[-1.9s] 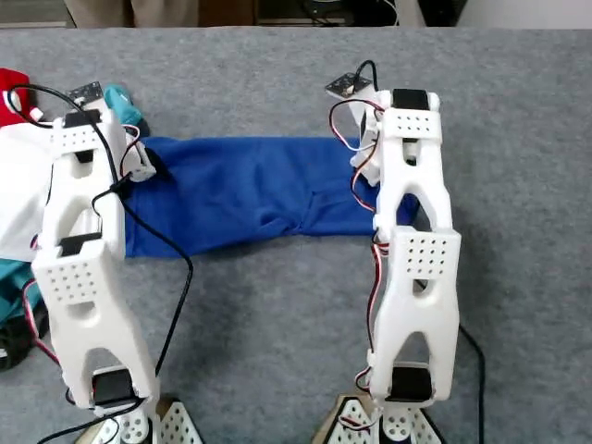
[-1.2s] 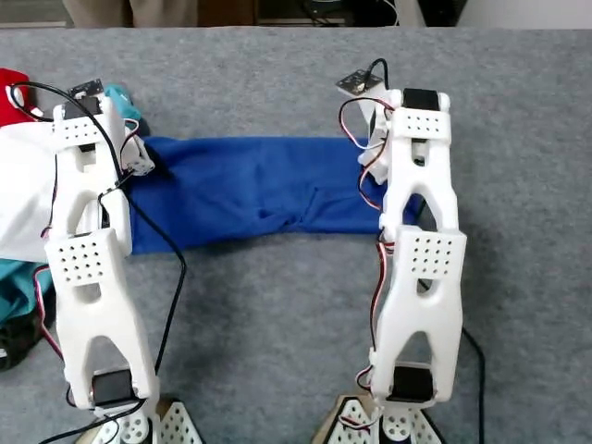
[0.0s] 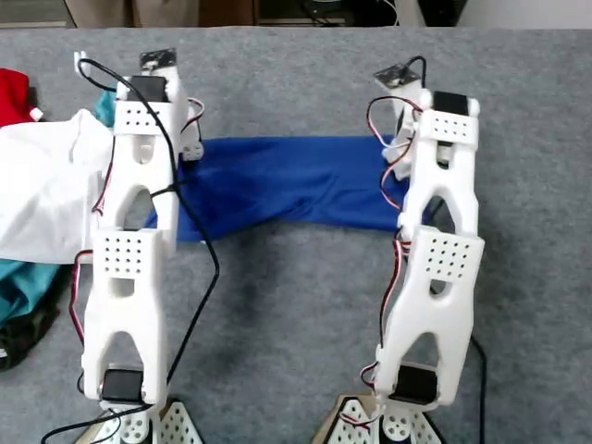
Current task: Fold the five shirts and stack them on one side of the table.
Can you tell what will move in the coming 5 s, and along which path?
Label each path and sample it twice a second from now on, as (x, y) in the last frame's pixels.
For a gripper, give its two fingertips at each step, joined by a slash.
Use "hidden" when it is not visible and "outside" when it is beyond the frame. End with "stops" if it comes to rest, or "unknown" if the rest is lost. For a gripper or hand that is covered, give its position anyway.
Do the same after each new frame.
blue shirt: (290, 184) (301, 173) stops
left gripper: (180, 170)/(189, 169) (198, 137)/(206, 136) (202, 135)/(211, 134) (168, 132)/(201, 123) (189, 142)/(205, 138) (199, 155)/(209, 154) (186, 157)/(196, 155) (174, 158)/(184, 156) (170, 153)/(185, 149) (168, 149)/(188, 143) (176, 152)/(194, 146)
right gripper: (416, 185)/(408, 188) (431, 180)/(423, 183) (431, 180)/(423, 183) (433, 176)/(422, 179) (436, 161)/(425, 164) (414, 176)/(405, 179) (422, 172)/(413, 175) (430, 169)/(420, 172) (425, 169)/(415, 172) (420, 170)/(411, 173) (420, 171)/(411, 173)

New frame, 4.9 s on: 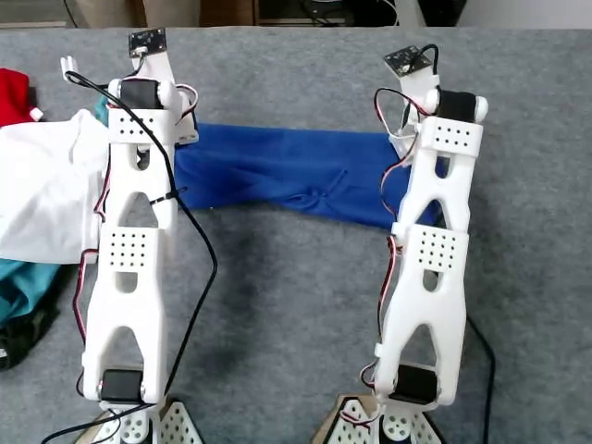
left gripper: (176, 152)/(194, 146) (176, 151)/(195, 146) (167, 180)/(186, 176) (155, 217)/(176, 215) (164, 208)/(192, 201) (154, 205)/(163, 202) (167, 137)/(177, 133) (185, 113)/(194, 108) (191, 144)/(200, 139) (182, 147)/(205, 137) (171, 160)/(195, 153)

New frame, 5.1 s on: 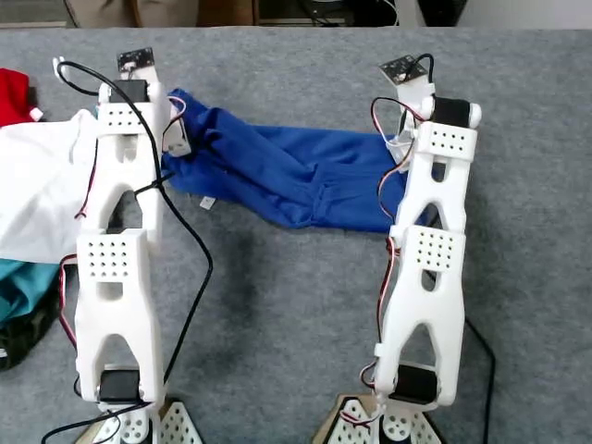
blue shirt: (298, 170) (298, 170) (291, 173) (284, 176) (278, 179) stops
left gripper: (169, 164)/(192, 157) (168, 171)/(188, 166) (157, 185)/(172, 182) (145, 200)/(157, 197) (140, 203)/(151, 200) (140, 135)/(170, 125) (157, 156)/(181, 146) (148, 148)/(173, 138) (146, 157)/(173, 149) (145, 155)/(156, 155) (141, 150)/(151, 150)

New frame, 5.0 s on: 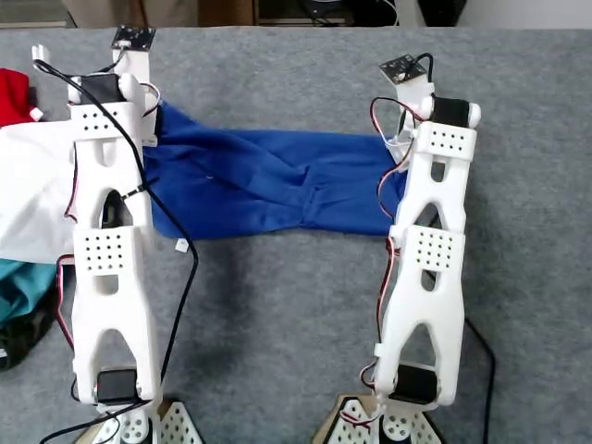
left gripper: (141, 150)/(151, 150) (129, 163)/(140, 163) (126, 194)/(142, 194) (132, 199)/(159, 195) (135, 166)/(163, 160) (149, 188)/(164, 185) (164, 187)/(176, 185) (152, 182)/(167, 178) (134, 175)/(153, 170) (126, 191)/(152, 185) (134, 186)/(166, 177)
right gripper: (417, 178)/(408, 180) (417, 178)/(408, 180) (417, 178)/(408, 180) (417, 175)/(408, 178) (409, 163)/(400, 166) (387, 160)/(378, 163) (415, 181)/(406, 184) (416, 170)/(407, 174) (411, 152)/(402, 156) (360, 141)/(352, 146) (378, 149)/(368, 154)

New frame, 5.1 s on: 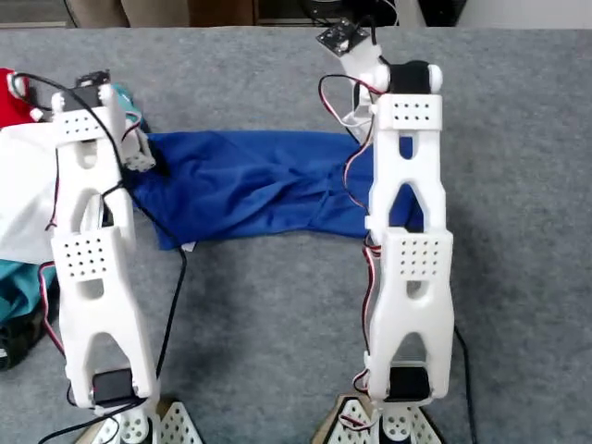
blue shirt: (283, 185) (284, 185) (297, 183) (337, 184) (355, 181) (357, 181) (358, 181) (358, 181) (359, 181) (364, 179) (365, 179)
left gripper: (136, 185)/(168, 175) (142, 185)/(170, 178) (175, 161)/(186, 158) (280, 142)/(289, 142) (375, 166)/(385, 166) (385, 163)/(411, 151) (372, 159)/(406, 141) (290, 155)/(301, 152) (290, 172)/(301, 170) (292, 180)/(304, 179) (299, 190)/(310, 190)
right gripper: (381, 151)/(372, 155) (396, 143)/(386, 146) (437, 139)/(426, 140) (483, 138)/(473, 138) (547, 153)/(536, 151) (547, 153)/(536, 151) (531, 147)/(520, 146) (454, 132)/(444, 133) (409, 161)/(399, 164) (423, 163)/(412, 166) (425, 160)/(415, 162)

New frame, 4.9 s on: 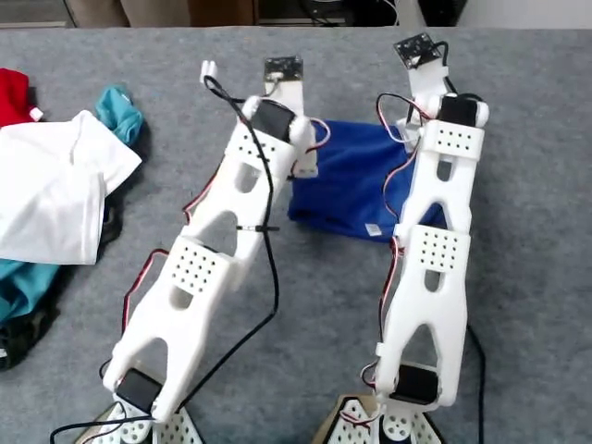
left gripper: (297, 182)/(308, 181) (306, 223)/(317, 223) (300, 210)/(311, 209) (291, 147)/(302, 144) (297, 153)/(308, 151) (295, 160)/(306, 158) (292, 164)/(303, 162) (274, 166)/(285, 165) (254, 145)/(266, 145) (240, 144)/(252, 144) (240, 144)/(252, 144)
right gripper: (426, 159)/(415, 162) (423, 162)/(413, 165) (422, 160)/(412, 163) (429, 139)/(419, 142) (444, 137)/(434, 140) (421, 205)/(411, 208) (427, 218)/(416, 221) (434, 200)/(423, 202) (429, 226)/(418, 228) (419, 238)/(410, 236) (389, 228)/(386, 219)

